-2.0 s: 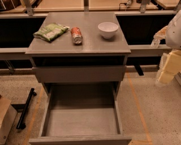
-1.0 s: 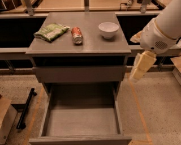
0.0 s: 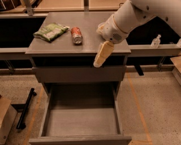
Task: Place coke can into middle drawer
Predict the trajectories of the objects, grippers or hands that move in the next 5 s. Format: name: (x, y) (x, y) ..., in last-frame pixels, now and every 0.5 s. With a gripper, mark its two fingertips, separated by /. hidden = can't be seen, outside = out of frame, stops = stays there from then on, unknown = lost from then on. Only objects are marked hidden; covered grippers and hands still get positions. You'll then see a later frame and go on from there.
red coke can: (77, 36) (77, 36) (77, 36) (77, 36) (77, 36) (77, 36) (77, 36) (77, 36) (76, 35) (75, 35) (70, 33)
robot gripper: (96, 65)/(97, 31) (86, 67)/(91, 34) (77, 64)/(84, 33) (74, 57)/(82, 30) (70, 51)/(79, 25) (67, 50)/(76, 28) (67, 52)/(77, 31) (67, 50)/(77, 32) (66, 48)/(76, 31) (64, 45)/(74, 30) (64, 40)/(71, 30)

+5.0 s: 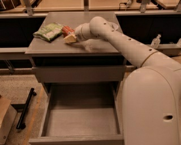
red coke can: (70, 33) (64, 32) (61, 31) (64, 36) (68, 43) (72, 51) (77, 59) (79, 70) (80, 82) (81, 90) (79, 91)
robot gripper: (64, 40)/(71, 30) (62, 36)/(67, 28) (60, 34)/(64, 26) (63, 39)/(68, 30) (68, 46)/(72, 36) (73, 54)/(78, 44) (78, 62)/(83, 52) (80, 74)/(85, 64) (82, 86)/(86, 76) (83, 94)/(86, 85) (81, 95)/(85, 85)

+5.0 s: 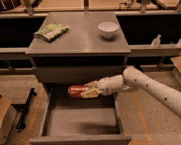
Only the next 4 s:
red coke can: (79, 91) (81, 99) (82, 102) (82, 105) (80, 111) (79, 117) (78, 121) (76, 123) (76, 125)
robot gripper: (81, 95)/(85, 85) (82, 102)/(86, 93) (83, 105)/(86, 97) (83, 108)/(86, 99) (82, 114)/(85, 106) (81, 119)/(84, 112) (80, 123)/(83, 116) (78, 125)/(82, 116) (77, 127)/(81, 116)

